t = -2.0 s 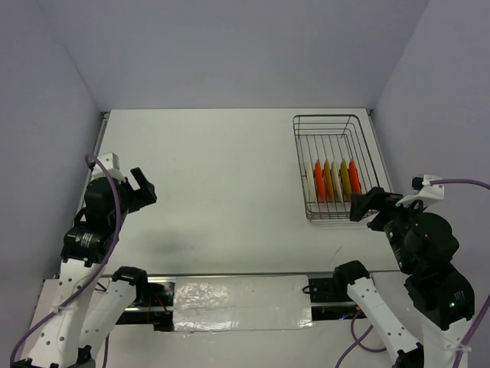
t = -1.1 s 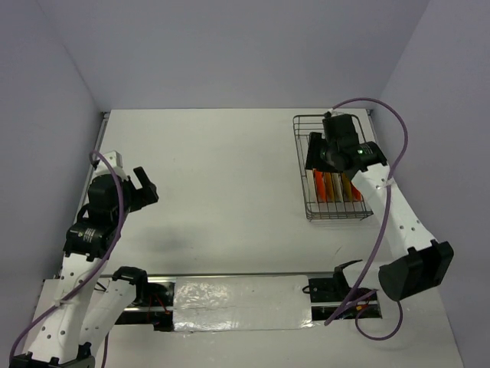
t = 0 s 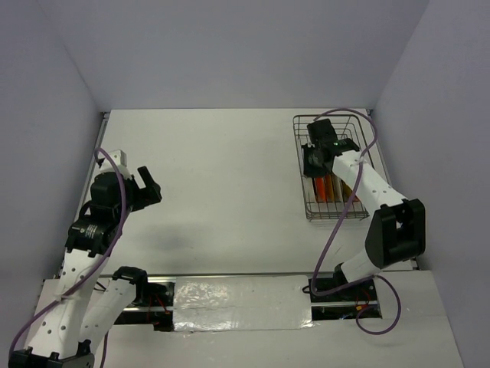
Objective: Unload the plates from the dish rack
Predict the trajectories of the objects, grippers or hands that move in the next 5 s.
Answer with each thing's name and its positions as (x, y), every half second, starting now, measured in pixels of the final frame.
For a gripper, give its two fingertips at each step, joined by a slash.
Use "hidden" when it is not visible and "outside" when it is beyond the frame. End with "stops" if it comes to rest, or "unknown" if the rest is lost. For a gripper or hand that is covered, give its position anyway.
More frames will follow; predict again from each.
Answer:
cream plate with dark patch: (309, 180) (309, 163) hidden (227, 178) (210, 178) (200, 169) (196, 170) stops
robot's left gripper: (131, 193)/(158, 185) (131, 193)/(158, 186) (147, 162)/(167, 149) (181, 184)/(193, 168) (192, 183)/(194, 181) (180, 171)/(181, 170) (176, 175)/(181, 170) (149, 177)/(165, 158) (149, 185)/(171, 174) (152, 195)/(174, 187) (152, 196)/(174, 187)
robot's right gripper: (307, 176)/(308, 176) (303, 158)/(305, 158) (254, 167)/(255, 166) (219, 196)/(219, 194) (206, 197)/(206, 196) (232, 194)/(253, 171) (302, 168)/(332, 168) (329, 168)/(342, 171) (331, 168)/(340, 170) (332, 174)/(335, 175) (332, 172)/(333, 172)

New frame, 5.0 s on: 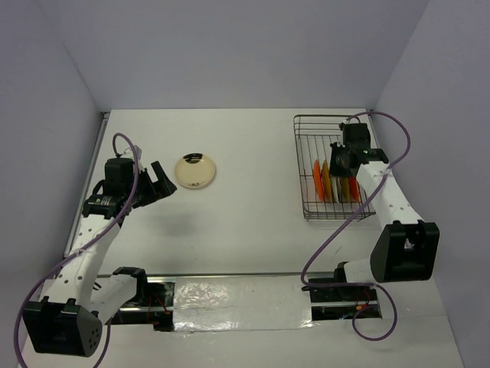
cream plate with dark patch: (335, 181) (345, 156) (259, 146) (223, 159) (205, 165) (192, 155) (195, 170) stops
orange plate: (318, 181) (318, 181) (318, 181) (318, 181) (318, 181) hidden (318, 181) (318, 181) (318, 181) (318, 181) (305, 145)
robot's left gripper: (152, 196)/(174, 187) (150, 197)/(173, 188) (165, 158)/(181, 146) (178, 166)/(190, 156) (182, 165)/(182, 165) (173, 158)/(173, 158) (168, 173)/(183, 158) (166, 169)/(188, 158) (157, 190)/(183, 187) (161, 198)/(186, 196) (159, 198)/(184, 196)
robot's right gripper: (331, 173)/(333, 173) (336, 143)/(338, 143) (262, 159)/(263, 159) (206, 189)/(207, 188) (200, 204)/(208, 173) (280, 167)/(309, 156) (284, 174)/(313, 169) (311, 172)/(326, 174) (314, 173)/(322, 174) (313, 175)/(313, 175) (309, 143)/(309, 143)

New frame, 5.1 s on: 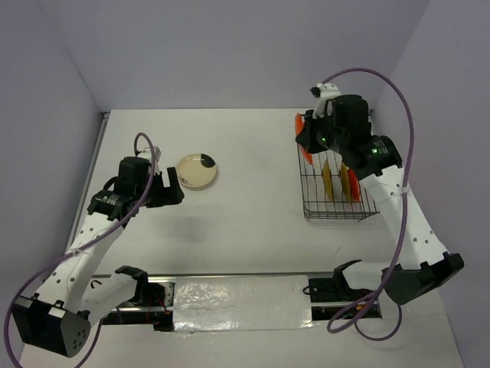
orange plate: (303, 139) (265, 171) (259, 177) stops
yellow patterned plate: (328, 180) (328, 180) (328, 180) (328, 180) (328, 180) (328, 177) (328, 166) hidden hidden (217, 220) (221, 215)
robot's left gripper: (157, 197)/(182, 194) (133, 194)/(159, 186) (134, 195)/(160, 187) (136, 197)/(162, 189) (142, 197)/(168, 191) (144, 198)/(170, 192) (144, 198)/(170, 192) (119, 204)/(146, 191) (110, 207)/(136, 191) (109, 206)/(135, 191) (121, 202)/(148, 190)
robot's right gripper: (297, 139)/(297, 139) (252, 170)/(252, 170) (235, 177)/(257, 165) (315, 156)/(334, 159) (322, 173)/(334, 175) (324, 180)/(327, 181) (322, 162)/(324, 162) (241, 208)/(242, 207) (217, 224)/(221, 219) (227, 209)/(249, 195) (346, 162)/(363, 169)

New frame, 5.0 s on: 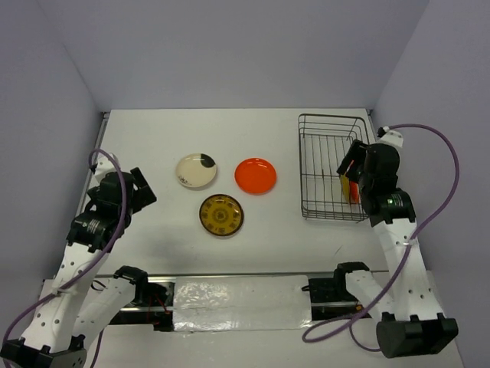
yellow patterned plate: (345, 182) (345, 182) (345, 182) (344, 181) (326, 166) (273, 152) (217, 189) (210, 187) (211, 199) (216, 211) (224, 217)
robot's left gripper: (120, 202)/(147, 189) (125, 200)/(153, 189) (128, 200)/(155, 189) (128, 199)/(155, 189) (129, 199)/(156, 189) (162, 173)/(183, 161) (182, 185)/(198, 173) (180, 194)/(193, 186) (191, 197)/(191, 197) (198, 203)/(199, 203) (186, 215)/(206, 204)
robot's right gripper: (344, 160)/(363, 168) (344, 171)/(353, 174) (344, 175)/(346, 176) (343, 173)/(345, 173) (335, 169)/(336, 169) (262, 176)/(262, 176) (214, 211)/(214, 210) (206, 208)/(206, 207) (214, 232)/(220, 202) (291, 173)/(319, 172) (324, 168)/(352, 177)

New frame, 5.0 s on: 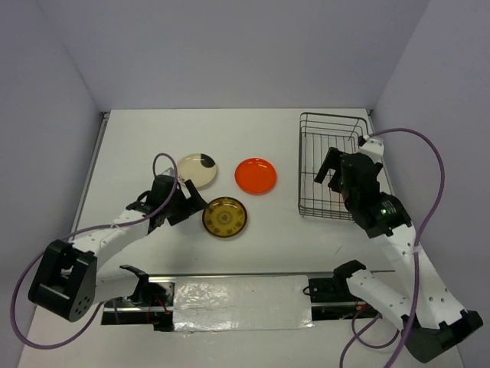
orange plate: hidden (352, 182) (352, 182) (351, 182) (352, 181) (360, 172) (350, 162) (273, 187) (232, 180) (234, 171) (249, 160)
robot's left gripper: (187, 215)/(207, 204) (175, 198)/(198, 194) (185, 209)/(206, 209) (185, 209)/(206, 210) (185, 209)/(206, 210) (185, 208)/(206, 209) (185, 206)/(207, 206) (199, 170)/(214, 161) (213, 176)/(214, 175) (220, 162)/(222, 161) (237, 154)/(239, 154)
robot's right gripper: (322, 168)/(350, 177) (348, 176)/(369, 184) (338, 174)/(354, 176) (349, 161)/(354, 160) (347, 171)/(356, 169) (350, 171)/(352, 171) (347, 133)/(349, 133) (264, 202)/(264, 201) (221, 200)/(221, 199) (259, 196)/(289, 180) (289, 204)/(317, 197)

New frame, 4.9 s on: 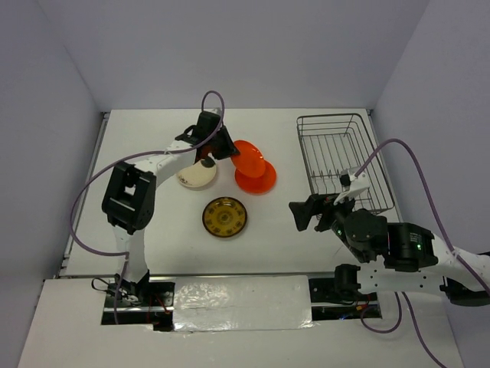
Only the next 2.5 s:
orange plate: (248, 159) (251, 165) (255, 172) stops
robot's left gripper: (236, 154)/(238, 153) (230, 168)/(249, 161) (198, 144)/(224, 139) (104, 177)/(133, 164) (100, 200)/(128, 186) (100, 202)/(129, 189)
robot's right gripper: (289, 202)/(316, 195) (283, 211)/(312, 202) (300, 188)/(329, 190) (320, 178)/(350, 181) (335, 182)/(367, 185) (331, 186)/(362, 188)

